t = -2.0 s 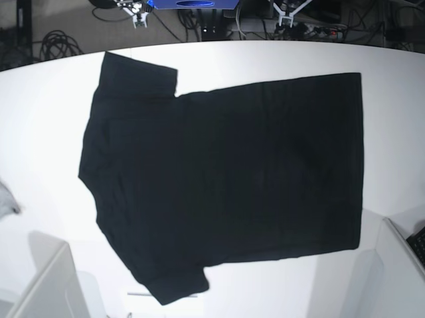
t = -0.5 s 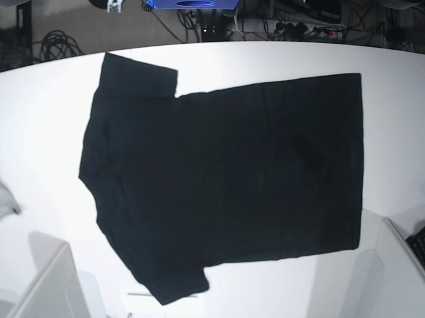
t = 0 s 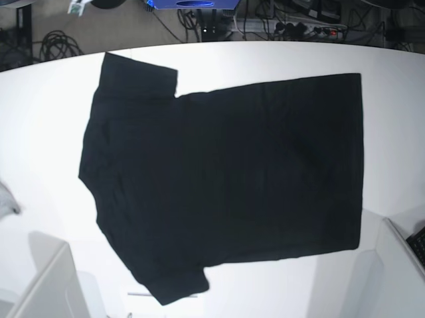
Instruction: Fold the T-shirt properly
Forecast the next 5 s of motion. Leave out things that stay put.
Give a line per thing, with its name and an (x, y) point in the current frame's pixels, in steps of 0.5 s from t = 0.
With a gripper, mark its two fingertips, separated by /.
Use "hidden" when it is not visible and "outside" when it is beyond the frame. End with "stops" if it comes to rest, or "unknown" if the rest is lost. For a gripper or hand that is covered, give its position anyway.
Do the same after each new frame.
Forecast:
black T-shirt: (218, 174) (218, 174) (218, 174) (218, 174) (218, 174) (218, 174) (218, 174) (218, 174) (222, 171) (227, 167) (232, 162)
robot's left gripper: outside (347, 35)/(346, 35) (358, 51)/(358, 51) (379, 52)/(357, 56) (382, 61)/(363, 69) (372, 69)/(355, 79) (371, 79)/(356, 91) (353, 88)/(352, 88) (366, 82)/(366, 82) (378, 82)/(377, 82) (376, 89)/(375, 89)
robot's right gripper: (81, 5)/(81, 5) (37, 48)/(37, 48) (84, 93)/(75, 89) (96, 101)/(82, 91) (112, 92)/(99, 83) (105, 85)/(104, 85) (105, 85)/(104, 85) (105, 85)/(104, 85) (106, 81)/(105, 81) (113, 74)/(112, 74) (120, 119)/(119, 119)

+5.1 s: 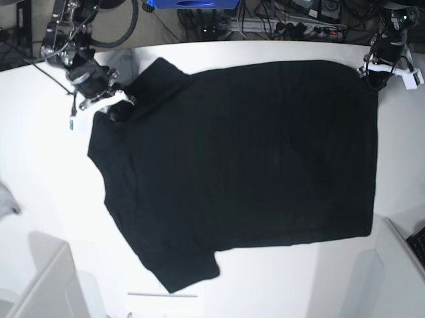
black T-shirt: (233, 162) (238, 172) (240, 181) (239, 186) (238, 189) stops
robot's left gripper: (374, 94)/(373, 94) (381, 112)/(381, 113) (383, 121)/(382, 121) (394, 131)/(394, 131) (391, 145)/(390, 145) (393, 147)/(391, 149) (422, 134)/(408, 156) (407, 91)/(395, 111) (401, 93)/(390, 113) (393, 117)/(381, 138) (379, 129)/(378, 130)
robot's right gripper: (121, 126)/(121, 126) (127, 162)/(127, 161) (141, 186)/(140, 185) (137, 200)/(137, 200) (136, 203)/(136, 202) (140, 204)/(132, 198) (108, 171)/(100, 160) (119, 142)/(110, 128) (110, 155)/(101, 140) (110, 155)/(101, 140) (112, 147)/(111, 146)

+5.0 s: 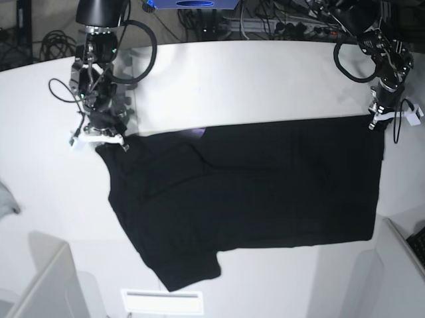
black T-shirt: (238, 189) (238, 173) (238, 147) (239, 133) (241, 128) stops
robot's left gripper: (379, 129)/(378, 130) (385, 114)/(384, 115) (388, 85)/(387, 86) (394, 70)/(393, 70) (403, 60)/(391, 71) outside/(421, 93) outside/(419, 115) outside/(420, 109) outside/(420, 111) outside/(410, 135) (423, 156)/(399, 170)
robot's right gripper: (112, 147)/(111, 146) (102, 125)/(101, 124) (99, 89)/(98, 88) (103, 72)/(103, 71) (108, 76)/(100, 66) (86, 100)/(76, 88) (123, 178)/(109, 170) (144, 216)/(123, 208) (159, 212)/(137, 207) (150, 209)/(148, 208) (150, 208)/(149, 208)

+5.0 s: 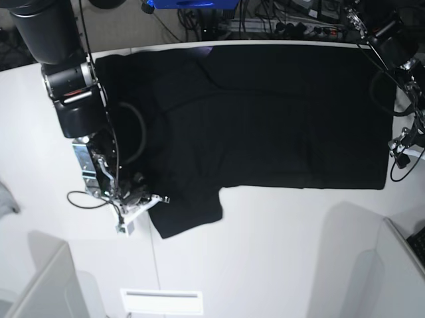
black T-shirt: (242, 125) (242, 125) (242, 125) (242, 126) (242, 126) (242, 126) (241, 125) (239, 124) (238, 122) (238, 116) (239, 108)
robot's left gripper: (424, 154)/(400, 167) (398, 189)/(374, 201) (393, 187)/(369, 198) (393, 183)/(368, 195) (374, 191)/(373, 192) (376, 186)/(375, 187) (380, 185)/(379, 186) (387, 182)/(386, 182) (382, 174)/(381, 174) (391, 171)/(390, 171) (389, 155)/(388, 155)
robot's right gripper: (150, 208)/(149, 208) (149, 208)/(148, 208) (145, 210)/(144, 209) (145, 209)/(145, 209) (145, 207)/(145, 207) (154, 216)/(153, 215) (140, 218)/(139, 218) (143, 207)/(143, 207) (133, 207)/(132, 207) (125, 195)/(124, 195) (115, 180)/(114, 180)

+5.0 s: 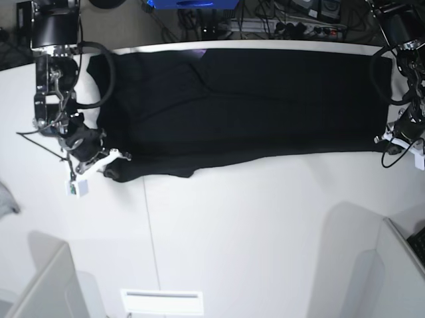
black T-shirt: (239, 107) (239, 102) (238, 97) (241, 92) (242, 91) (242, 91) (242, 91) (242, 96) (240, 112) (237, 133) (237, 136)
robot's left gripper: (390, 154)/(389, 155) (387, 138)/(386, 138) (388, 132)/(387, 132) (395, 124)/(394, 124) (393, 112)/(392, 112) (397, 112)/(391, 113) (423, 106)/(409, 113) (383, 101)/(383, 102) (375, 132)/(374, 132) (375, 161)/(375, 161) (403, 143)/(403, 143)
robot's right gripper: (115, 180)/(115, 180) (106, 163)/(105, 163) (103, 141)/(103, 141) (112, 119)/(111, 119) (112, 106)/(112, 106) (115, 106)/(106, 105) (118, 115)/(108, 113) (130, 101)/(130, 101) (125, 137)/(125, 137) (122, 161)/(122, 161) (120, 158)/(120, 158)

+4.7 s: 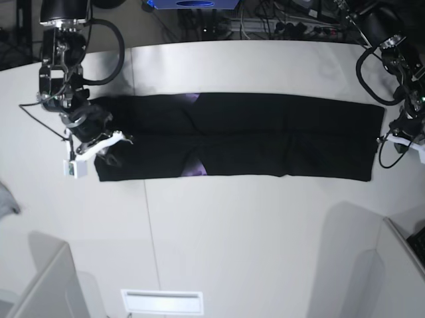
black T-shirt: (237, 136) (237, 136) (238, 136) (242, 136) (247, 136) (251, 136) (253, 135) (243, 135) (230, 136) (223, 136) (220, 136)
robot's left gripper: (396, 154)/(396, 154) (419, 139)/(418, 140) (402, 139)/(377, 151) (378, 149)/(359, 157) (368, 149)/(367, 149) (388, 147)/(386, 148) (384, 147)/(382, 147) (352, 148)/(350, 148) (311, 148)/(309, 148) (277, 151)/(275, 151) (256, 146)/(253, 146)
robot's right gripper: (117, 168)/(117, 168) (125, 153)/(125, 153) (127, 150)/(127, 150) (128, 147)/(128, 146) (128, 144)/(128, 144) (129, 142)/(128, 142) stops

